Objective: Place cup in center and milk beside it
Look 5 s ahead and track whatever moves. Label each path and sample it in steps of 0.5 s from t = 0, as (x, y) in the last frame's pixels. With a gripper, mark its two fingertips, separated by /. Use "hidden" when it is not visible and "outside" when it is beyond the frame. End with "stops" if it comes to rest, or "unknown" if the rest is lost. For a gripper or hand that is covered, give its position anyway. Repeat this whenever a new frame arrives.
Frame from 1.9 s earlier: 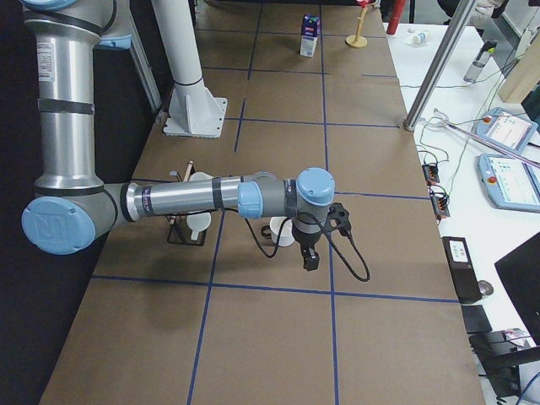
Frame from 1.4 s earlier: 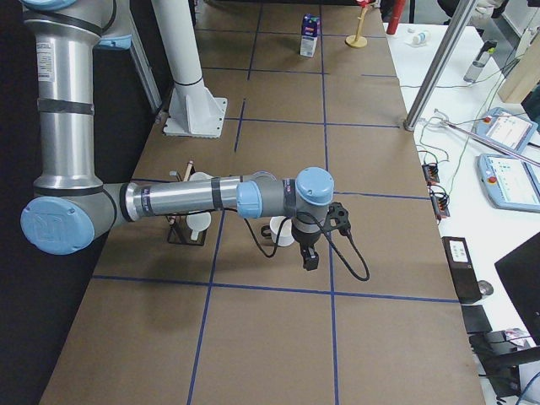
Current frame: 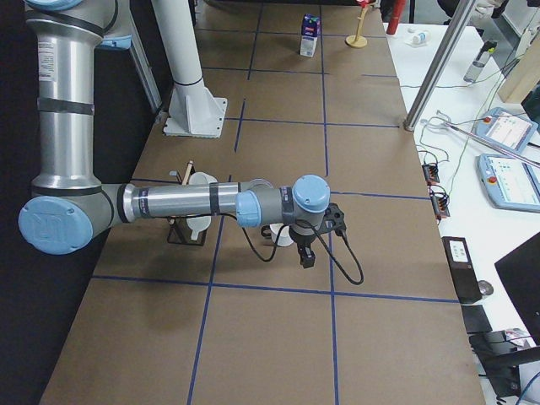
white cup with dark handle: (281, 231) (281, 231) (281, 231) (285, 204) (294, 149) (300, 129) (306, 116) stops
robot's left gripper: outside outside outside outside outside outside outside outside outside outside (305, 1)/(303, 6)
robot's right gripper: (294, 233)/(302, 260) (290, 227)/(294, 250) (286, 235)/(288, 248) (290, 215)/(290, 216) (298, 152)/(298, 154) (306, 118)/(306, 119) (308, 117)/(308, 118) (308, 120)/(308, 121) (310, 122)/(310, 123) (310, 112)/(309, 124) (306, 119)/(305, 136)

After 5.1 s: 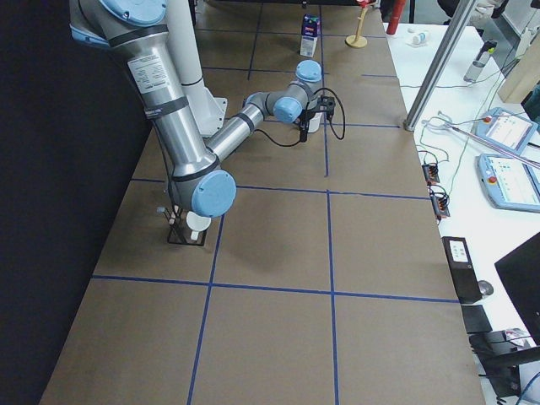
blue and white milk carton: (310, 35) (310, 35) (310, 35) (311, 35) (309, 43) (304, 64) (304, 78) (307, 85) (311, 93) stops
robot's left gripper: (306, 6)/(304, 11) (309, 15)/(306, 22) (311, 21)/(308, 28) (311, 26)/(309, 31) (317, 25)/(317, 28) (308, 50)/(309, 54) (305, 75)/(307, 79) (311, 83)/(312, 87) (311, 84)/(312, 89) (309, 83)/(312, 90) (309, 63)/(313, 72)
robot's right gripper: (305, 123)/(303, 140) (303, 126)/(302, 144) (303, 127)/(302, 145) (303, 126)/(302, 144) (303, 132)/(302, 150) (304, 151)/(303, 170) (304, 159)/(303, 178) stops

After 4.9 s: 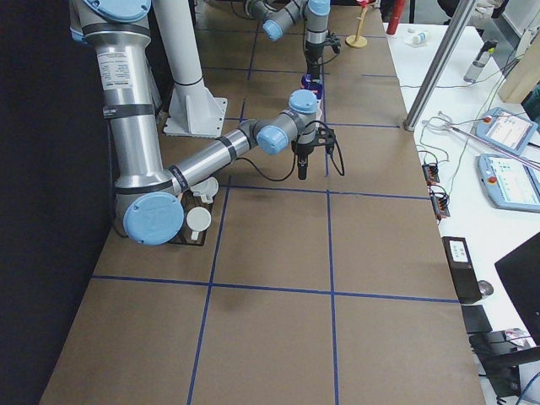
robot's left gripper: (309, 71)/(313, 80) (309, 35)/(309, 43) (314, 6)/(310, 13) outside outside outside outside outside stops
robot's right gripper: (304, 158)/(303, 178) (306, 171)/(307, 193) (310, 211)/(315, 236) (309, 245)/(315, 273) (308, 255)/(314, 284) stops

